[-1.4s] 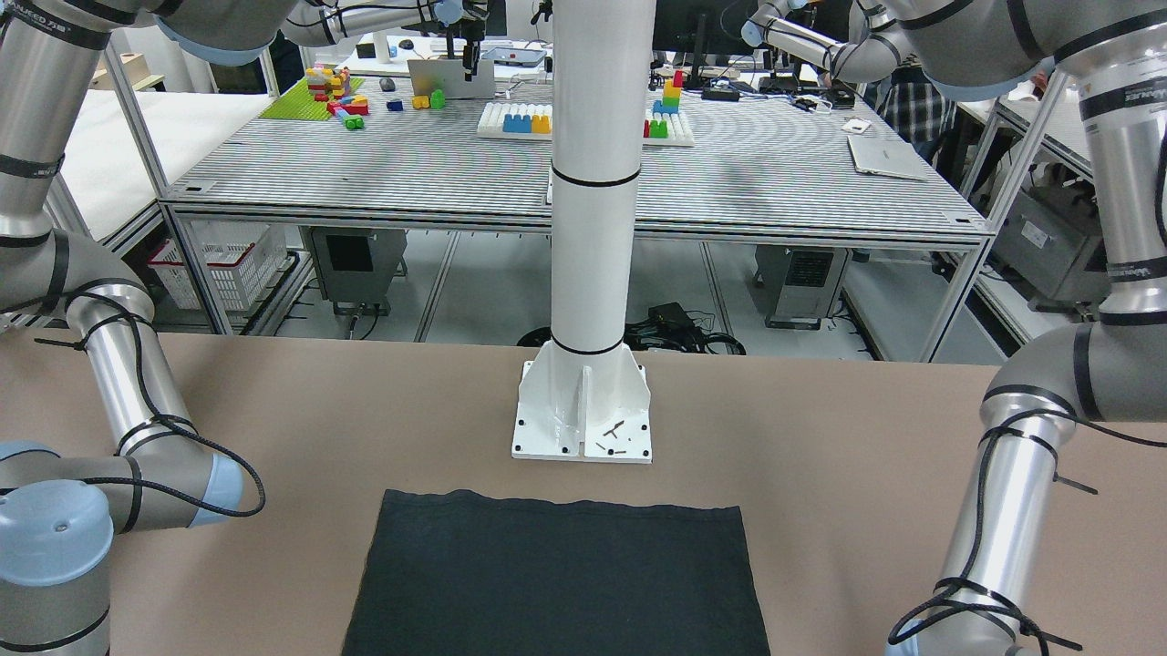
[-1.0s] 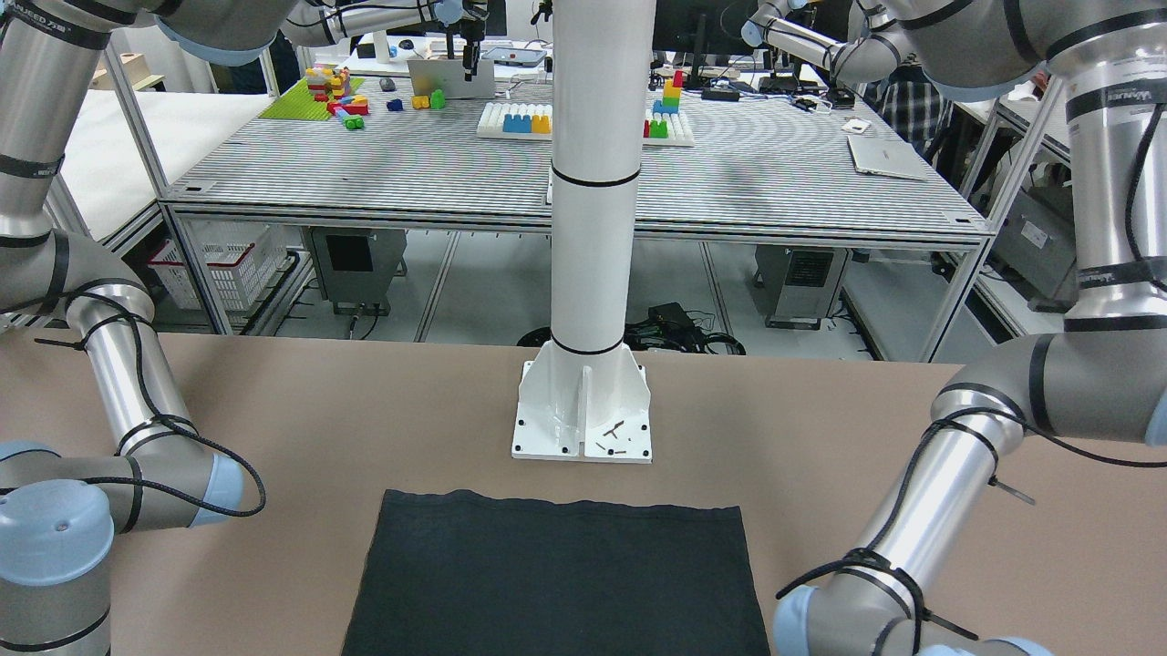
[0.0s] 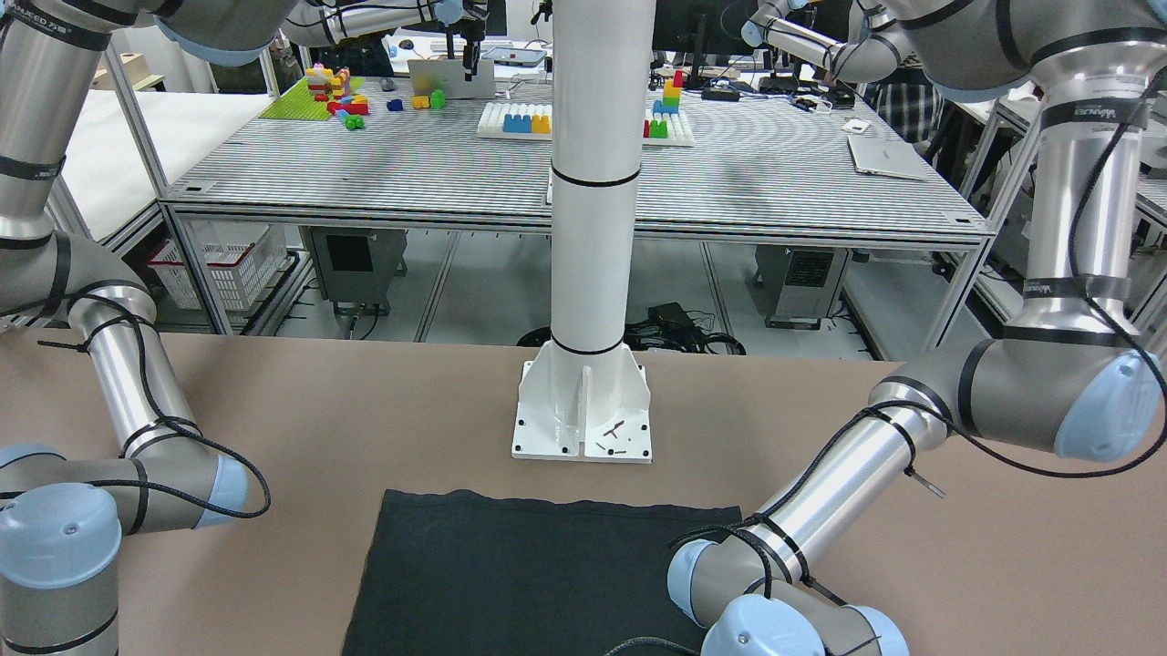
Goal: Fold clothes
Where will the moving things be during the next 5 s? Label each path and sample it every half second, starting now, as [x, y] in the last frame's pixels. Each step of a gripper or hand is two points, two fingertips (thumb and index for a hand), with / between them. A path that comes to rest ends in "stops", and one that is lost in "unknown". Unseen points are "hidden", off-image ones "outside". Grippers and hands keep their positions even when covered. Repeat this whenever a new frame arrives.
human hand on the left: outside outside outside [278, 76]/[272, 87] [334, 65]/[326, 74] [390, 54]/[381, 62] [371, 83]/[359, 89] [356, 109]/[338, 113] [365, 115]/[341, 117] [363, 102]/[346, 106] [362, 88]/[351, 95]

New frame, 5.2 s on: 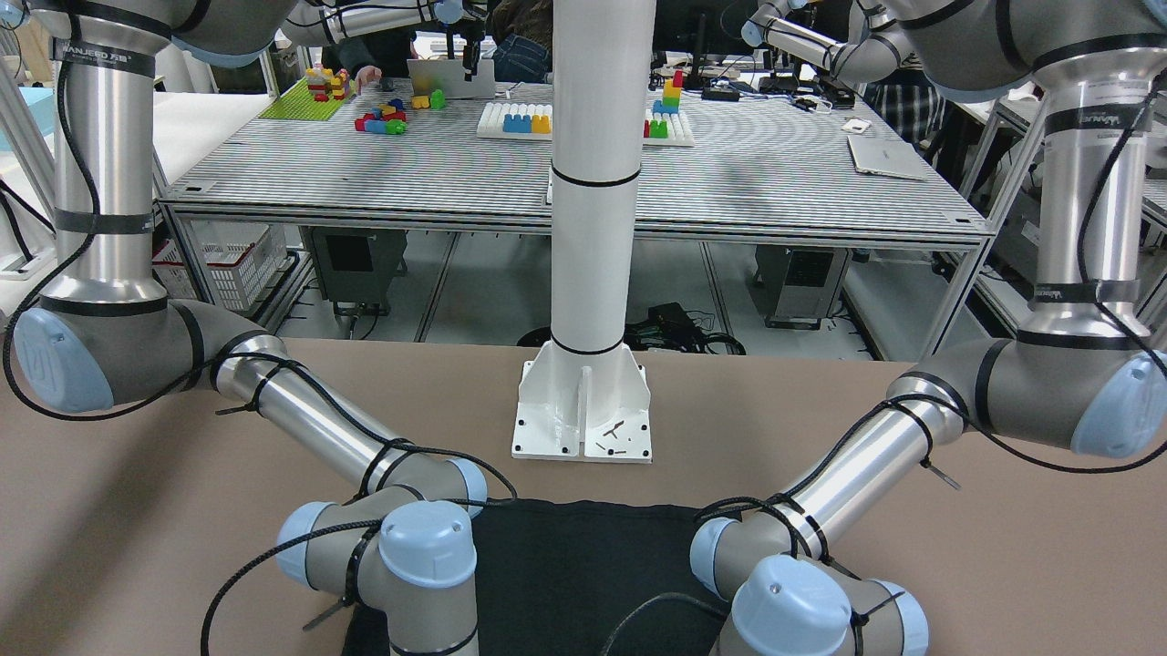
left gripper: outside outside [418, 523]/[466, 530] [397, 498]/[439, 503] [385, 483]/[423, 487] [385, 483]/[423, 487] [383, 485]/[419, 488] [382, 488]/[413, 491] [380, 491]/[407, 493] [383, 493]/[402, 494] [389, 495]/[399, 495]
right gripper: outside outside [671, 531]/[729, 538] [693, 514]/[742, 519] [708, 507]/[749, 510] [713, 511]/[746, 515] [717, 512]/[742, 515] [720, 511]/[738, 514] [723, 510]/[733, 513] stops
human hand on the left: [361, 84]/[352, 91] outside outside outside [404, 69]/[398, 78] [395, 78]/[386, 87] stops
human hand on the right: outside outside outside outside outside [514, 11]/[507, 5] [516, 25]/[511, 23] [519, 44]/[517, 48] [522, 64]/[523, 73] [515, 65]/[513, 73] [500, 54]/[493, 57]

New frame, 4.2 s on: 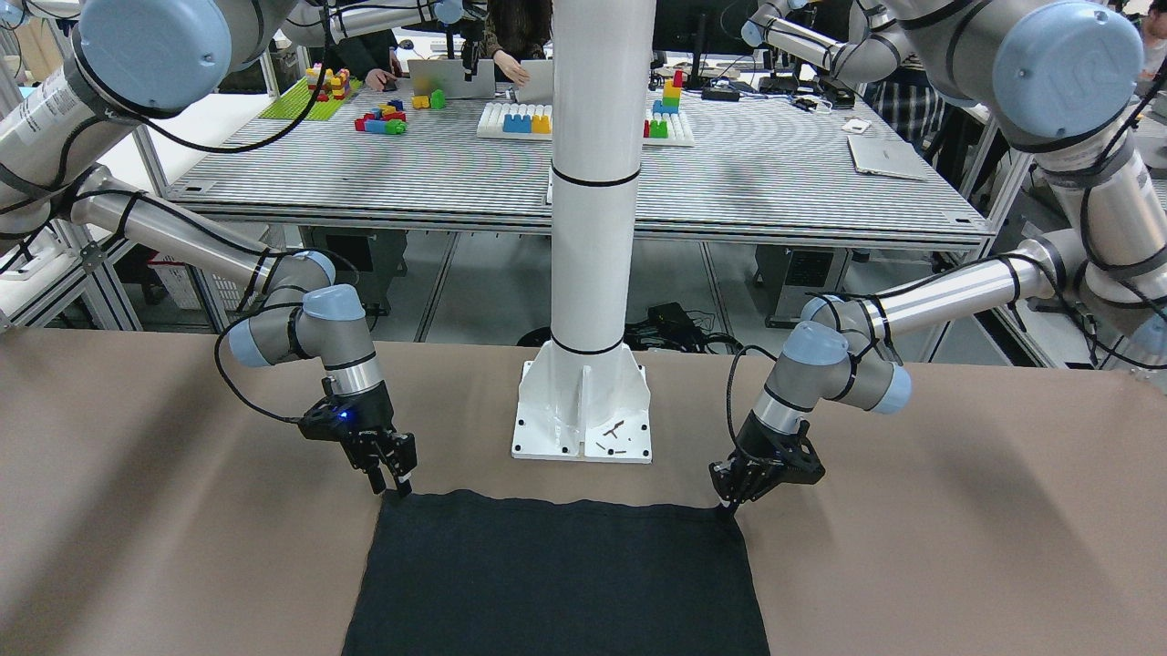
black T-shirt: [556, 587] [556, 587] [557, 586] [562, 580] [568, 560] [575, 522] [575, 534] [572, 564] [570, 594] [569, 606] [569, 608]
left gripper: [379, 492]/[405, 494] [385, 494]/[401, 495] [391, 494]/[398, 494] [396, 473]/[403, 473] [406, 430]/[413, 429] [424, 352]/[430, 351] [401, 387]/[407, 385] [363, 463]/[370, 461] [324, 539]/[333, 536] outside outside
right gripper: [724, 510]/[731, 512] [722, 507]/[729, 508] [722, 504]/[729, 504] [738, 500]/[744, 500] [744, 461]/[750, 461] [737, 370]/[742, 372] [749, 416]/[755, 418] [767, 511]/[775, 513] [786, 607]/[795, 609] outside outside
human hand on the left: [392, 80]/[383, 89] [392, 80]/[383, 89] [392, 80]/[383, 89] [392, 80]/[383, 89] [392, 80]/[383, 89] [392, 80]/[383, 89] [392, 80]/[383, 89] [393, 80]/[384, 89] [394, 80]/[385, 89] [415, 84]/[407, 94] [448, 91]/[443, 103]
human hand on the right: [523, 71]/[525, 82] [509, 61]/[505, 67] [496, 51]/[487, 53] outside outside [509, 11]/[516, 16] [513, 27]/[519, 34] [518, 49]/[522, 59] [523, 72]/[526, 84] [524, 84]/[526, 97] [521, 90]/[524, 104]

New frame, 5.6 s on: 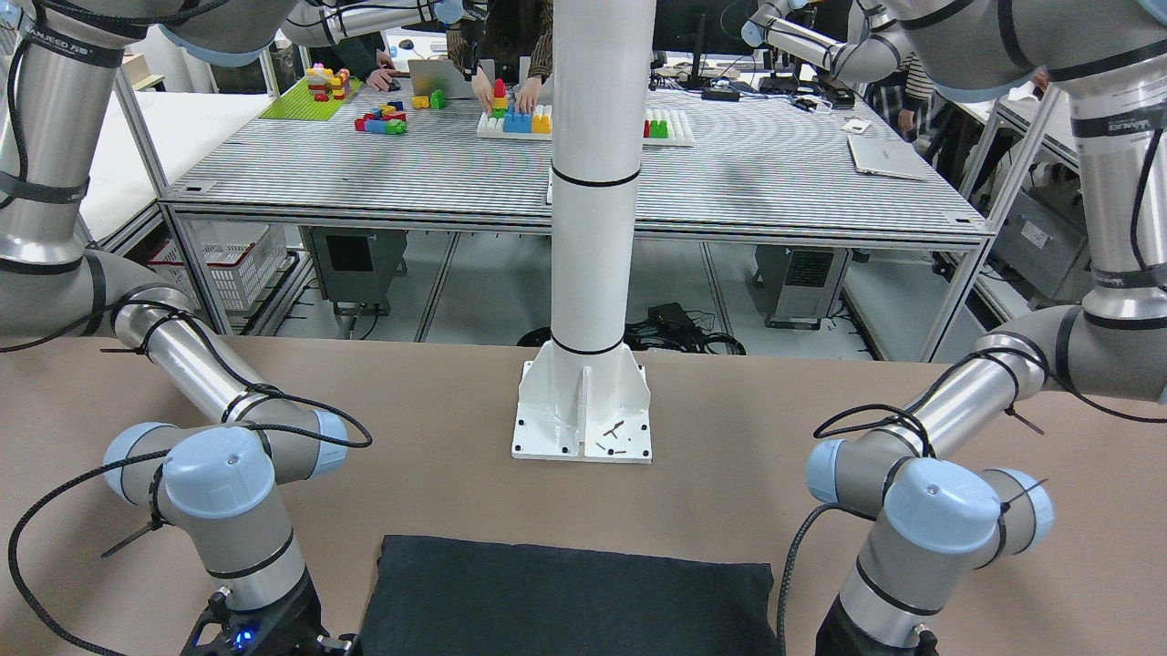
black T-shirt: [569, 610] [569, 610] [569, 610] [569, 610] [562, 612] [546, 615] [529, 617] [517, 622] stops
right gripper: outside outside [755, 604]/[806, 619] [752, 597]/[777, 606] [749, 592]/[760, 598] outside outside outside outside outside outside
human hand on the left: [490, 100]/[489, 113] [507, 98]/[508, 111] [510, 92]/[511, 104] [484, 79]/[480, 88] [459, 72]/[452, 80] [436, 74]/[428, 82] [412, 75]/[404, 85] [403, 70]/[395, 82] [434, 60]/[429, 74] [473, 76]/[468, 90] [512, 92]/[506, 105]

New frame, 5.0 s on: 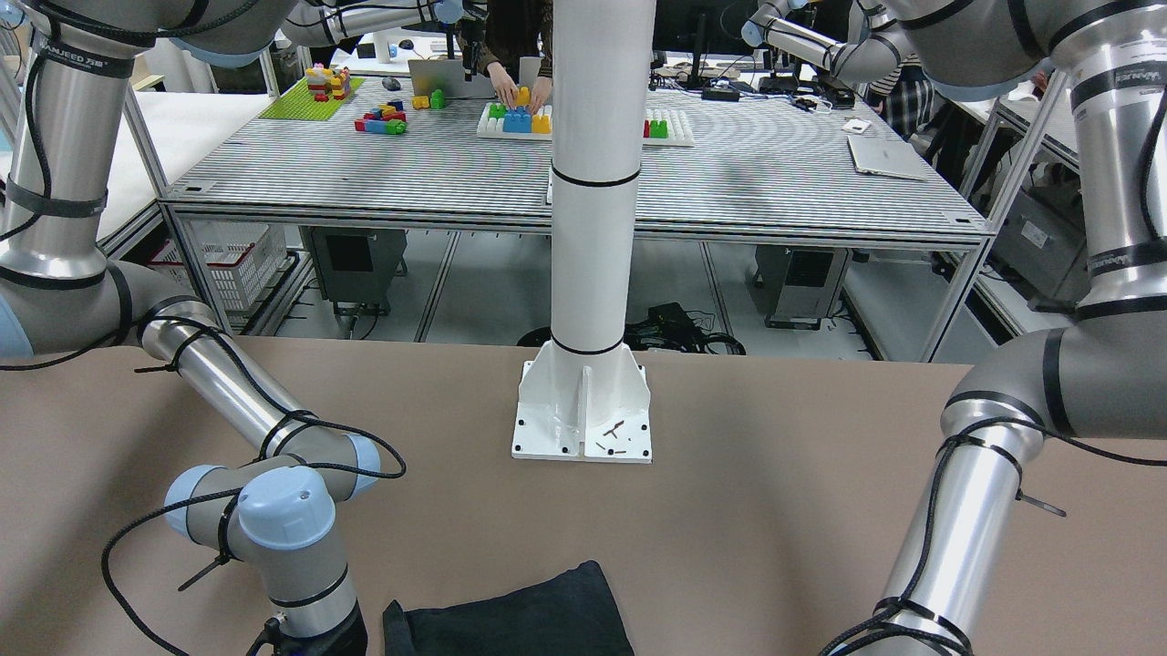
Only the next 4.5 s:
black T-shirt: [516, 629] [516, 629] [517, 628] [528, 623] [532, 618] [531, 612] [531, 606] [535, 604] [540, 604] [545, 603]
left gripper: outside outside outside [403, 654]/[414, 652] [400, 644]/[418, 639] [395, 627]/[423, 619] [390, 611]/[429, 599] outside outside outside

